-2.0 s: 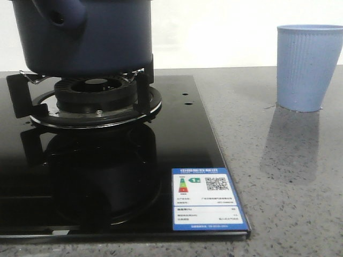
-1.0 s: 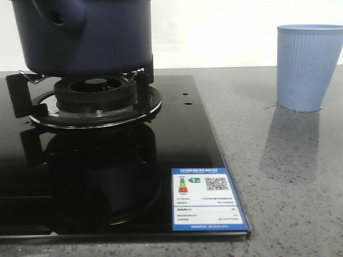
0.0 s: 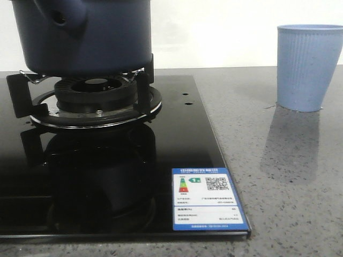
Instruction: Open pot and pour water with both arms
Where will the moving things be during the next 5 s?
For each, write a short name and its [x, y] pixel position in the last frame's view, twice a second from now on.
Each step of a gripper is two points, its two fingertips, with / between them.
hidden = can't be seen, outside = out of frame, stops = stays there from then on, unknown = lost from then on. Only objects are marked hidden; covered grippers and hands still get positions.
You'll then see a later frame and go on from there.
light blue ribbed cup: [307, 67] [307, 67] [307, 67] [307, 67] [307, 67] [308, 66] [306, 62] [299, 46] [293, 30] [288, 17] hidden
right gripper: outside outside outside [283, 79]/[341, 75] [280, 79]/[335, 74] [278, 76]/[329, 71] [276, 66]/[327, 62] [271, 51]/[321, 47] [265, 37]/[315, 32] [261, 25]/[310, 19] outside

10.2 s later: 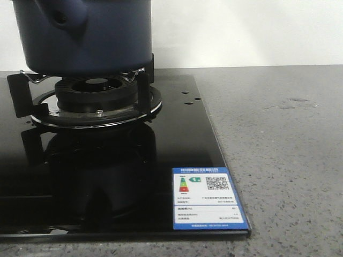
light blue ribbed cup: hidden hidden [326, 47] [323, 51] [319, 59] [315, 66] [314, 70] stops
right gripper: outside outside [304, 58]/[341, 54] [302, 62]/[339, 57] [300, 69]/[336, 63] [297, 75]/[333, 68] outside outside outside outside outside

